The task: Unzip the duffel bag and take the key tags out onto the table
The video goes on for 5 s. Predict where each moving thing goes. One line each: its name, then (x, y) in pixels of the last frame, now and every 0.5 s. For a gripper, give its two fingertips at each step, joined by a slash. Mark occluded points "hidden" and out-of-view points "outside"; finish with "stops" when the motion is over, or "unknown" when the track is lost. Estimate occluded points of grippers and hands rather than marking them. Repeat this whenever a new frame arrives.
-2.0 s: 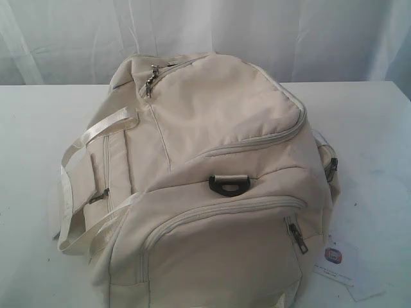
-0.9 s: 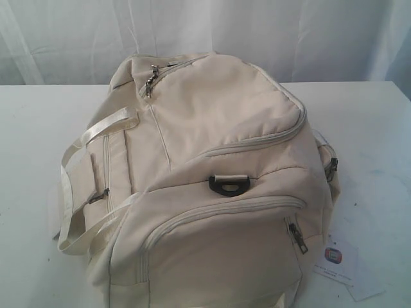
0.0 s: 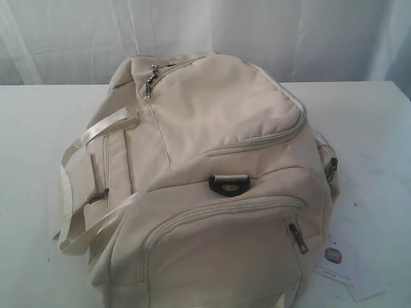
beige duffel bag: (203, 186) (203, 186) (203, 186) (203, 186) (203, 186) (189, 188) (168, 190) (151, 190) (152, 190) (154, 189) (157, 188)
robot's left gripper: outside (132, 112)/(134, 112) (190, 140)/(192, 142) (172, 141)/(210, 159) (188, 174)/(215, 185) (165, 199)/(170, 204) (112, 163)/(116, 167) (80, 201)/(84, 206) (103, 206)/(107, 210) (119, 208)/(123, 213) (110, 197)/(136, 231)
robot's right gripper: outside outside outside outside outside outside outside outside (341, 109)/(341, 109) (282, 90)/(282, 90) (243, 65)/(243, 65)

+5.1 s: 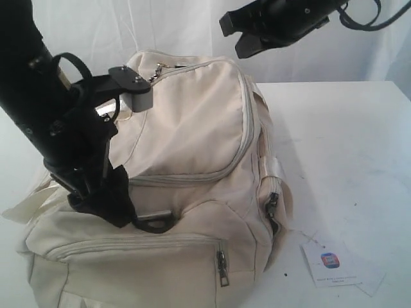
beige duffel bag: (157, 188) (157, 188) (157, 188) (157, 188) (157, 188) (161, 187) (168, 186) (179, 188) (189, 190) (193, 191) (197, 192)
white paper hang tag: (335, 265) (335, 265) (335, 265) (335, 265) (335, 265) (335, 265) (335, 265) (337, 267) (340, 273) (342, 283) (344, 293)
robot's left gripper: (110, 189)/(136, 223) (76, 179)/(99, 220) (3, 173)/(8, 177) (6, 178)/(9, 180) (32, 189)/(34, 191) (32, 189)/(35, 191) (33, 188)/(35, 190) (33, 188)/(36, 190) (36, 193)/(39, 195) (34, 198)/(36, 200) (34, 198)/(36, 200)
robot's right gripper: (239, 55)/(239, 55) (186, 53)/(186, 52) (157, 61)/(177, 42) (189, 56)/(212, 44) (211, 74)/(233, 66) (239, 80)/(241, 80) (265, 86)/(267, 85) (278, 90)/(281, 89) (303, 105)/(305, 105) (315, 122)/(318, 121) (299, 107)/(324, 90)

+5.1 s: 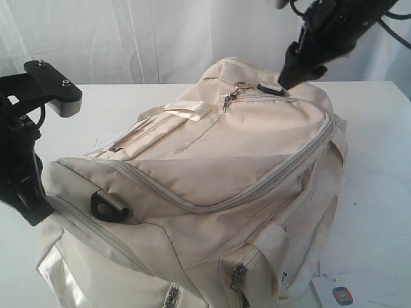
robot's right gripper: (284, 91)/(304, 71) (233, 85)/(238, 54) (241, 101)/(242, 71) (239, 110)/(240, 83) (237, 101)/(240, 82) (238, 101)/(242, 82) (236, 103)/(243, 83) (232, 101)/(239, 83) (233, 98)/(239, 82) (238, 89)/(244, 73) (263, 99)/(272, 84)

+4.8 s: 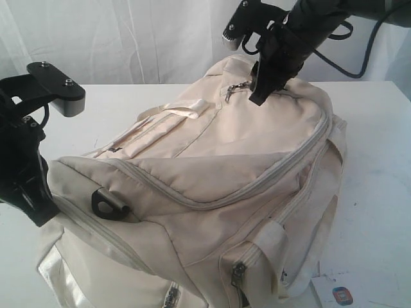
robot's left gripper: (41, 202)/(43, 204) (41, 202)/(44, 204) (42, 202)/(44, 204) (68, 146)/(69, 149) (81, 23)/(83, 26) (194, 59)/(194, 61) (243, 61)/(244, 96) (254, 75)/(258, 104) (255, 77)/(256, 83) (249, 71)/(250, 77) (249, 74)/(250, 79)
robot's right gripper: (255, 93)/(264, 78) (280, 101)/(290, 86) (310, 111)/(323, 97) (317, 113)/(333, 100) (312, 112)/(328, 99) (306, 112)/(322, 99) (297, 99)/(314, 88) (296, 90)/(313, 78) (317, 99)/(336, 89) (335, 98)/(335, 97) (315, 58)/(315, 58)

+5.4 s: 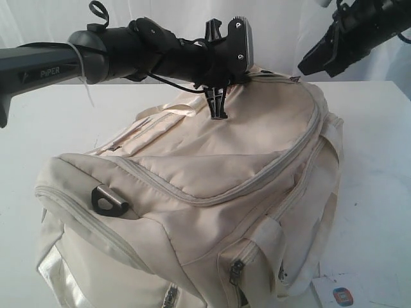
robot's left gripper: (249, 74)/(250, 80) (249, 74)/(250, 80) (249, 75)/(250, 81) (249, 76)/(250, 81) (251, 74)/(252, 79) (247, 67)/(249, 72) (238, 64)/(240, 69) stops
robot's right gripper: (301, 71)/(306, 64) (296, 91)/(300, 79) (287, 109)/(286, 92) (298, 101)/(299, 99) (306, 100)/(307, 100) (319, 91)/(320, 90) (312, 111)/(313, 110) (305, 115)/(306, 115) (287, 150)/(288, 149) (283, 151)/(284, 151) (271, 180)/(272, 179)

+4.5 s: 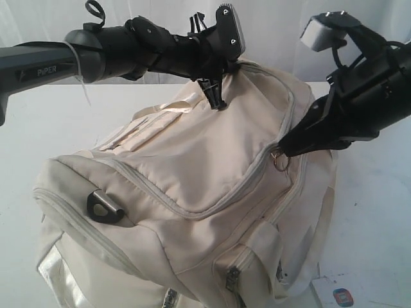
robot's left gripper: (236, 63)/(238, 68) (235, 63)/(237, 68) (231, 60)/(234, 65) (231, 60)/(235, 68) (226, 34)/(237, 61) (164, 70)/(165, 72) (125, 67)/(127, 69) (258, 167)/(261, 168) (325, 180)/(310, 221) (314, 166)/(282, 222) (275, 162)/(254, 205)
robot's right gripper: (283, 151)/(284, 151) (271, 180)/(272, 179) (247, 211)/(247, 211) (249, 196)/(249, 195) (279, 170)/(279, 170) (337, 124)/(337, 124) (309, 112)/(309, 111) (289, 125)/(305, 123) (296, 129)/(313, 125) (301, 129)/(317, 124) (302, 129)/(318, 124)

